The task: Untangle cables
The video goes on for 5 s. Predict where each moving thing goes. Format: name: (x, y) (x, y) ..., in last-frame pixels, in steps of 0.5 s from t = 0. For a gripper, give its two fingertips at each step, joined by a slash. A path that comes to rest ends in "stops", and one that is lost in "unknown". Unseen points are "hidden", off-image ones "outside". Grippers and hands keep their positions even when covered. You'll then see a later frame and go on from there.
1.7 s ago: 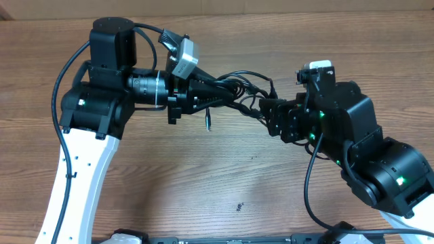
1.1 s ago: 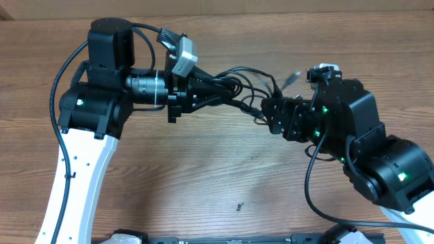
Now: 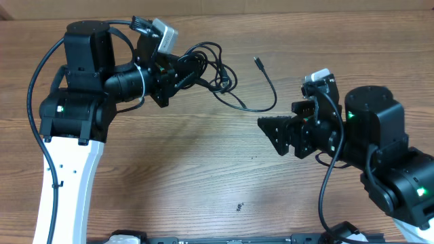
tangled black cable bundle: (216, 75) (226, 77) (235, 79) (238, 80) (240, 81) (239, 87) (241, 91) (250, 91) (235, 86) (219, 81) (200, 77)
robot's left gripper: (196, 66)/(197, 67) (201, 68)/(202, 69) (223, 74)/(224, 75) (229, 73)/(230, 74) (230, 79)/(231, 80) (236, 87)/(237, 88) (241, 89)/(241, 89) (242, 88)/(242, 89) (221, 78)/(222, 79) (184, 62)/(184, 63) (119, 48)/(119, 48)
robot's right gripper: (261, 121)/(290, 106) (256, 122)/(279, 112) (243, 112)/(256, 110) (241, 107)/(252, 106) (245, 95)/(256, 94) (253, 88)/(259, 88) (263, 97)/(263, 97) (277, 99)/(291, 101) (279, 99)/(295, 103) (281, 105)/(298, 109) (310, 105)/(329, 111)

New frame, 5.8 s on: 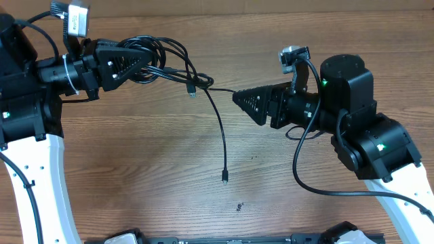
tangled black cable bundle: (170, 70) (189, 85) (198, 90) (212, 95) (216, 96) (215, 96) (213, 98) stops
robot's left gripper: (149, 54)/(149, 55) (166, 69)/(166, 70) (178, 80)/(179, 81) (198, 89)/(198, 91) (199, 89)/(199, 90) (199, 88)/(199, 90) (199, 88)/(199, 90) (199, 88)/(199, 89) (199, 87)/(199, 88) stops
robot's right gripper: (236, 98)/(252, 93) (232, 106)/(248, 95) (238, 97)/(249, 97) (238, 98)/(251, 93) (253, 91)/(270, 87) (244, 100)/(257, 95) (242, 104)/(249, 101) (237, 105)/(244, 103) (229, 109)/(235, 107) (229, 106)/(237, 105) (235, 104)/(245, 103)

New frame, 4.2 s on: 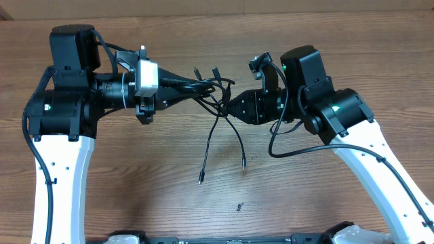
tangled black cable bundle: (210, 99) (211, 98) (212, 97) (214, 96) (214, 87) (215, 79) (214, 69) (218, 79) (217, 84) (218, 83) (221, 83)
robot's left gripper: (199, 86)/(199, 88) (201, 86)/(201, 87) (201, 85)/(201, 86) (201, 86)/(201, 87) (201, 88)/(201, 89) (199, 64)/(199, 65) (192, 38)/(193, 38) (192, 48)/(192, 48) (193, 55)/(193, 54) (192, 54)/(192, 53) (200, 56)/(200, 55)
robot's right gripper: (228, 108)/(235, 106) (232, 105)/(241, 103) (235, 103)/(244, 102) (229, 102)/(239, 101) (235, 99)/(251, 94) (254, 97)/(271, 93) (261, 103)/(276, 99) (254, 111)/(263, 103) (269, 103)/(270, 101) (261, 109)/(263, 106) (260, 108)/(264, 103)

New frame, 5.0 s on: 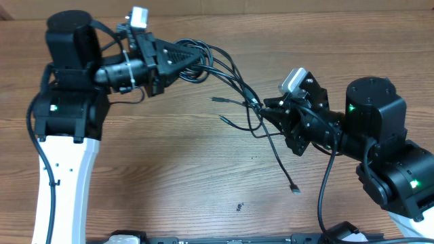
tangled black cable bundle: (221, 83) (228, 84) (228, 88) (222, 94) (227, 96) (227, 96) (227, 96) (224, 100) (222, 104) (227, 103) (231, 103)
robot's left gripper: (200, 56)/(200, 55) (210, 59)/(210, 58) (210, 60)/(210, 59) (203, 73)/(203, 72) (205, 75)/(205, 74) (205, 75)/(205, 74) (207, 76)/(207, 75) (204, 82)/(204, 81) (205, 87)/(205, 86) (208, 83)/(209, 82) (212, 85)/(212, 84)
robot's right gripper: (260, 108)/(264, 103) (260, 106)/(261, 104) (266, 101)/(266, 101) (265, 100)/(267, 98) (269, 106)/(275, 99) (258, 107)/(263, 100) (259, 103)/(259, 103) (257, 93)/(257, 93) (263, 106)/(273, 94) (259, 111)/(269, 98) (256, 103)/(258, 101)

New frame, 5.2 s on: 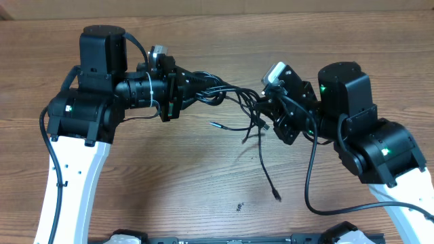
tangled black cable bundle: (232, 103) (231, 102) (250, 113) (243, 116) (238, 125) (235, 130) (237, 131) (234, 130) (231, 129) (227, 121) (224, 117)
robot's left gripper: (213, 85)/(213, 84) (193, 107)/(206, 69) (175, 103)/(190, 67) (180, 98)/(193, 91) (203, 84)/(214, 91) (229, 97)/(239, 112) (232, 94)/(243, 110) (227, 115)/(228, 117) (226, 110)/(226, 110) (214, 102)/(214, 102) (214, 104)/(214, 104)
robot's right gripper: (257, 103)/(257, 103) (259, 104)/(259, 104) (264, 104)/(264, 104) (257, 103)/(257, 103) (246, 113)/(246, 113) (242, 116)/(242, 115) (245, 113)/(245, 113) (240, 118)/(240, 118) (239, 123)/(242, 115) (241, 116)/(244, 109) (245, 102)/(248, 97)

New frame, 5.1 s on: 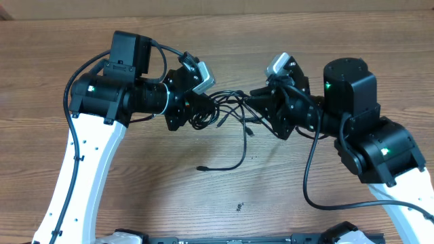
robot's left gripper: (214, 105)/(214, 105) (221, 108)/(221, 108) (221, 107)/(221, 107) (221, 106)/(221, 106) (221, 106)/(221, 106) (221, 106)/(221, 106) (218, 105)/(218, 105) (220, 107)/(220, 107) (226, 110)/(226, 110) (224, 109)/(225, 110) (227, 85)/(230, 111)
robot's right gripper: (248, 98)/(251, 94) (255, 88)/(259, 85) (243, 112)/(246, 109) (236, 120)/(237, 117) (236, 120)/(236, 120) (229, 140)/(241, 103) (249, 128)/(279, 108) (249, 113)/(278, 84) (241, 127)/(258, 95) (244, 117)/(244, 117) (246, 117)/(246, 117)

